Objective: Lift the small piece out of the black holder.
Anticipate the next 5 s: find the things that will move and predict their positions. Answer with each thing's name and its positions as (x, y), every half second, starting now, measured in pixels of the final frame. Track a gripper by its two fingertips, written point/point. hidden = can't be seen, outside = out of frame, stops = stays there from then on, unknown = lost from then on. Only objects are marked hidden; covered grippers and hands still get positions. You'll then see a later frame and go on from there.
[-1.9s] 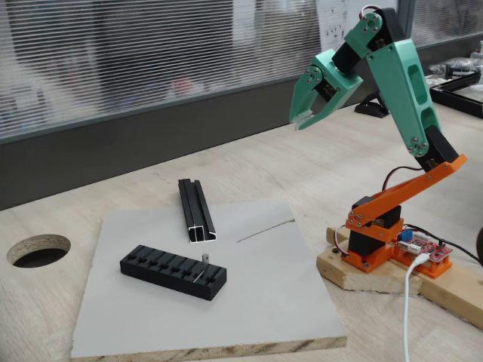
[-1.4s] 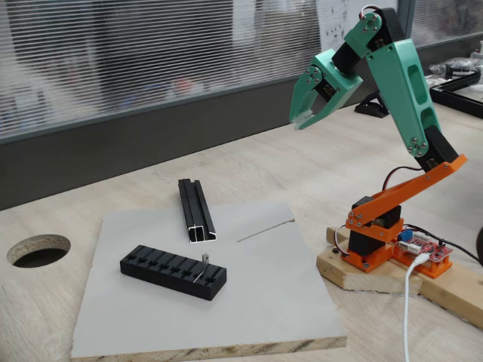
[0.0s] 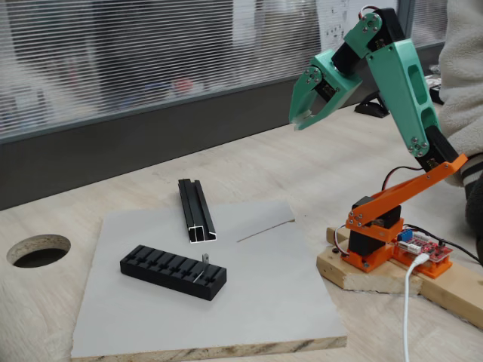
gripper: (298, 138)/(299, 138) (298, 138)/(299, 138) (297, 139)/(298, 139) (287, 152)/(288, 151) (269, 180)/(270, 180) (269, 181)/(269, 180) (267, 191)/(267, 191) (226, 218)/(226, 217) (221, 224)/(225, 221) (222, 232)/(228, 227) (222, 236)/(236, 225)

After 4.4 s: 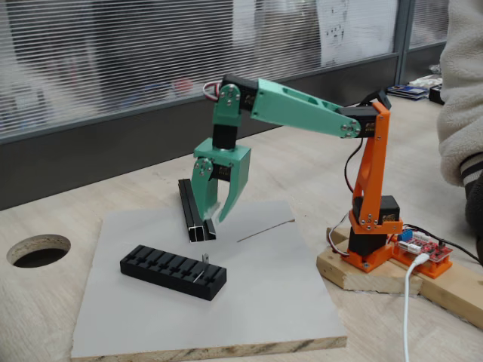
gripper: (222, 228)/(227, 223) (222, 236)/(235, 225) (237, 248)/(250, 236) (227, 251)/(241, 240) (223, 268)/(236, 255) (226, 274)/(238, 260) (225, 270)/(238, 257) (225, 265)/(239, 253) (225, 265)/(239, 253) (227, 272)/(240, 259) (216, 275)/(229, 263)

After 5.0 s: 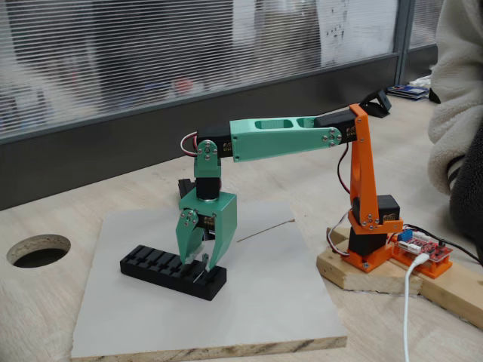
gripper: (216, 275)/(229, 263) (216, 275)/(229, 263) (216, 270)/(230, 258) (216, 270)/(230, 258) (216, 270)/(230, 258) (216, 269)/(220, 265) (214, 269)/(219, 265) (214, 269)/(219, 265) (214, 268)/(215, 267) stops

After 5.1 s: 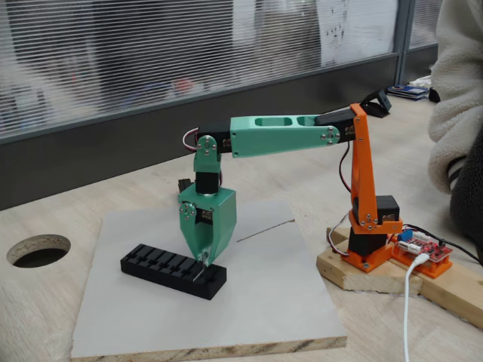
small metal L-bracket: (203, 266) (201, 261) (197, 246) (194, 225) (196, 202) (202, 173) (199, 142) (189, 129) (189, 126) stops
gripper: (213, 267)/(214, 267) (212, 262)/(212, 261) (206, 246)/(207, 245) (202, 227)/(203, 227) (201, 206)/(202, 205) (205, 178)/(206, 178) (196, 144)/(197, 144) (190, 135)/(190, 136) (192, 129)/(193, 129) stops

